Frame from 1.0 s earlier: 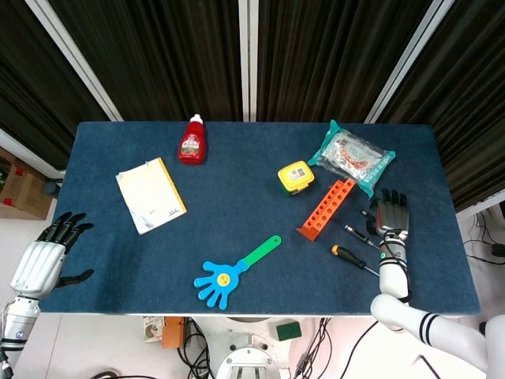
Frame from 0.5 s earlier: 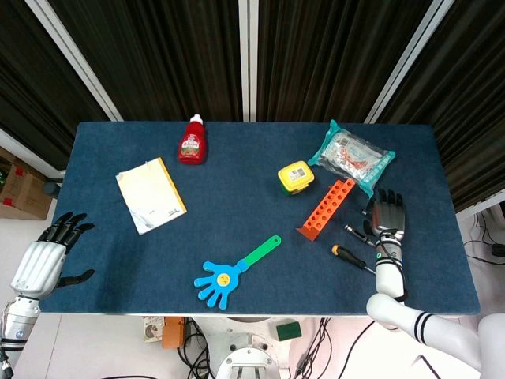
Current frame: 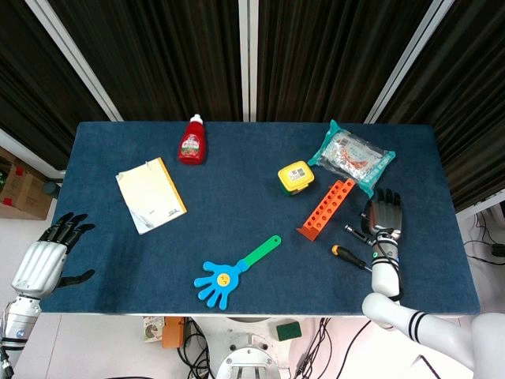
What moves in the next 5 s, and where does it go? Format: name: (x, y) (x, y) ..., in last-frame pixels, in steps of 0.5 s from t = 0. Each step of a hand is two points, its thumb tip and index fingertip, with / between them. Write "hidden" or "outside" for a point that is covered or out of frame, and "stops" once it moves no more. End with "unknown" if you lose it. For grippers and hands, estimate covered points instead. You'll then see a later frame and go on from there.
small black screwdriver: (373, 220) (375, 214) (369, 200) (351, 191) (343, 194) (340, 199) (338, 205) (340, 208) stops
right robot hand: (364, 219)/(367, 206) (365, 211)/(367, 201) (361, 198)/(362, 192) (349, 192)/(349, 184) (340, 194)/(341, 187) (338, 198)/(338, 191) (334, 204)/(341, 187) (339, 214)/(366, 166) (347, 224)/(363, 180) (343, 220)/(344, 196) (340, 213)/(339, 199)

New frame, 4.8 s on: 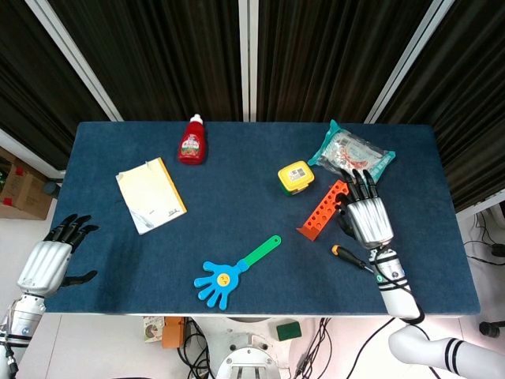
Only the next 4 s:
small black screwdriver: (340, 208) (341, 208) (342, 207) (343, 206) (342, 204) (340, 201) (338, 200) stops
right robot hand: (339, 213)/(338, 197) (341, 212)/(340, 201) (343, 210)/(344, 198) (344, 208)/(347, 196) (343, 206)/(346, 195) (341, 203)/(345, 193) (340, 203)/(343, 183) (342, 207)/(344, 165) (355, 211)/(357, 166)

